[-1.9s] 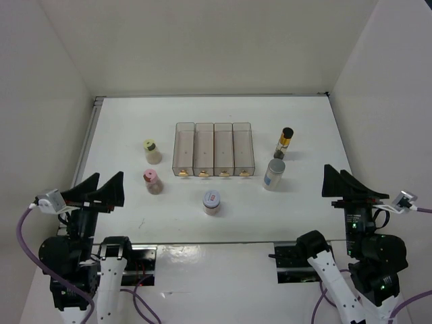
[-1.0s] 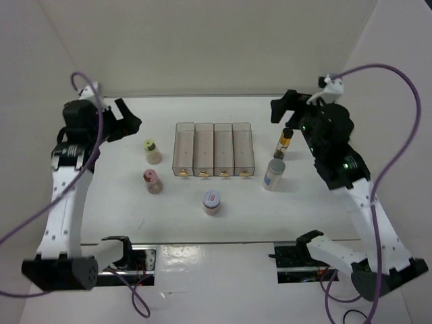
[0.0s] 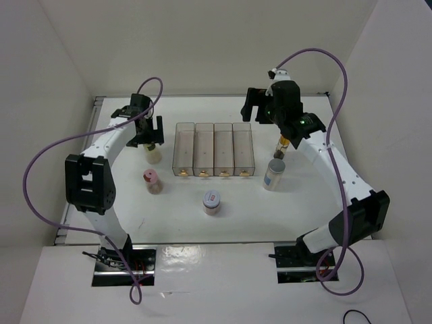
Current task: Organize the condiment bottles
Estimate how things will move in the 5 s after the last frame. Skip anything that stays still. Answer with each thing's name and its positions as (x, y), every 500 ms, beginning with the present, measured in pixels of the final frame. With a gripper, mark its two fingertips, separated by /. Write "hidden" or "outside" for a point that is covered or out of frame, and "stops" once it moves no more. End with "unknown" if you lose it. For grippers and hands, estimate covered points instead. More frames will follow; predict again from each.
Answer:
yellow-capped bottle: (153, 151) (153, 151) (153, 151) (153, 135) (170, 126) (180, 129) (184, 136) (184, 140) (184, 143) stops
robot's left gripper: (138, 146)/(160, 144) (141, 148)/(160, 147) (145, 148)/(156, 147) (143, 140)/(155, 139) (165, 115)/(177, 115) (172, 123)/(184, 124) (176, 131)/(188, 132) (178, 138)/(189, 139) (173, 137)/(193, 140) (157, 123)/(181, 124) (136, 180)/(159, 175)
robot's right gripper: (242, 111)/(265, 112) (240, 113)/(262, 113) (240, 113)/(263, 113) (240, 113)/(263, 113) (244, 113)/(267, 114) (245, 119)/(268, 120) (245, 120)/(268, 122) (244, 121)/(267, 122) (244, 123)/(267, 124) stops

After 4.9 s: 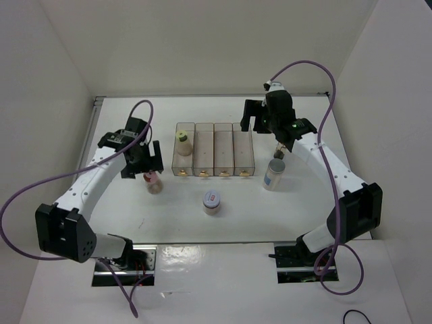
pink-capped bottle: (153, 182) (153, 182) (153, 182) (158, 161) (165, 145) (176, 146) (179, 151) (182, 156) stops
robot's left gripper: (136, 176)/(159, 171) (140, 179)/(162, 173) (144, 177)/(157, 174) (141, 158)/(154, 155) (159, 142)/(171, 141) (169, 141)/(181, 140) (171, 145)/(183, 145) (174, 149)/(186, 150) (173, 151)/(194, 153) (178, 139)/(200, 143) (200, 174)/(217, 185)
robot's right gripper: (242, 123)/(264, 124) (242, 127)/(265, 128) (244, 126)/(266, 128) (245, 126)/(267, 127) (246, 125)/(268, 127) (246, 125)/(269, 127) (243, 126)/(265, 127) (242, 128)/(263, 128) (242, 128)/(263, 128) (246, 126)/(268, 127) (270, 111)/(293, 115)

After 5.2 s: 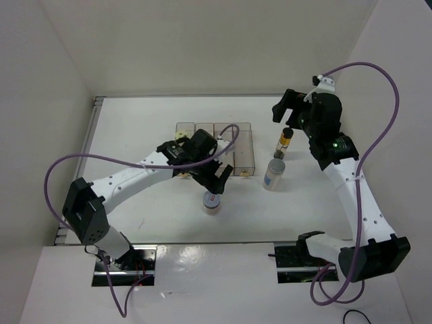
short white-lidded jar: (212, 202) (212, 202) (212, 202) (211, 200) (216, 185) (218, 150) (210, 144) (201, 148) (202, 151) stops
robot's left gripper: (205, 178)/(222, 191) (206, 186)/(223, 202) (204, 193)/(220, 208) (204, 195)/(216, 206) (215, 176)/(228, 187) (205, 140)/(221, 147) (201, 128)/(216, 133) (194, 143)/(209, 148) (197, 146)/(211, 151) (195, 142)/(214, 149) (182, 91)/(205, 95)
robot's right gripper: (275, 107)/(298, 112) (287, 113)/(311, 119) (288, 115)/(312, 122) (288, 117)/(312, 124) (287, 118)/(311, 125) (286, 120)/(309, 127) (285, 121)/(308, 128) (283, 121)/(306, 128) (283, 122)/(306, 128) (281, 124)/(304, 129) (263, 140)/(285, 140)

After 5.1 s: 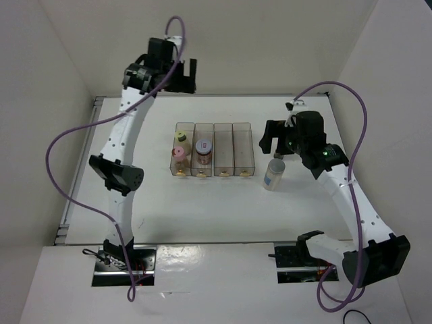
silver-capped shaker with blue label: (273, 174) (273, 174) (273, 174) (273, 174) (269, 164) (261, 144) (243, 136) (230, 136) (228, 139) (226, 142) (226, 146)
robot's left gripper: (172, 86)/(195, 88) (115, 104)/(141, 100) (122, 141)/(145, 135) (122, 136)/(145, 130) (126, 142)/(148, 137) (135, 164)/(155, 157) (146, 168)/(161, 164) (155, 169)/(164, 167) (158, 171)/(171, 169) (154, 172)/(173, 169) (146, 165)/(166, 160)
robot's right gripper: (261, 142)/(284, 142) (264, 155)/(287, 157) (263, 161)/(286, 165) (263, 167)/(284, 170) (268, 168)/(284, 170) (256, 139)/(272, 141) (231, 132)/(246, 131) (222, 133)/(237, 131) (221, 135)/(235, 133) (220, 138)/(235, 135) (220, 142)/(234, 139)

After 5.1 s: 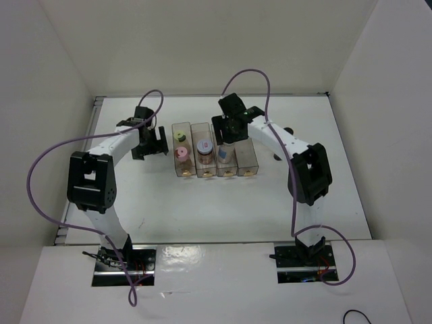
slim black and gold bottle: (283, 144) (283, 144) (283, 144) (283, 144) (283, 144) (283, 144) (283, 144) (280, 134) (268, 117) (250, 132) (246, 144)
robot's left gripper: (144, 159)/(165, 154) (145, 145)/(164, 140) (151, 137)/(169, 133) (155, 136)/(173, 133) (157, 135)/(175, 133) (153, 136)/(172, 134) (137, 123)/(157, 118) (136, 128)/(157, 124) (138, 150)/(157, 145) stops
robot's right gripper: (219, 143)/(235, 140) (216, 130)/(237, 126) (259, 100)/(283, 102) (278, 119)/(302, 124) (276, 132)/(299, 137) (278, 133)/(301, 138) (278, 135)/(293, 137) (282, 133)/(293, 135) (256, 109)/(269, 110) (246, 123)/(258, 123) (242, 137)/(253, 136)

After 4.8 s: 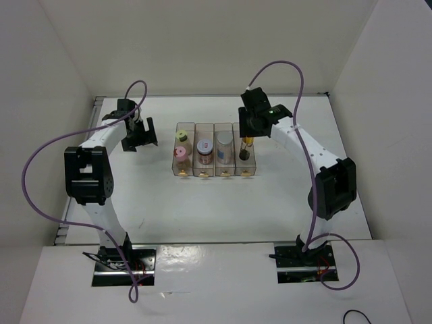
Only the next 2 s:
robot's right gripper: (243, 134)/(254, 133) (241, 139)/(252, 138) (240, 139)/(251, 138) (236, 139)/(255, 138) (234, 111)/(258, 112)

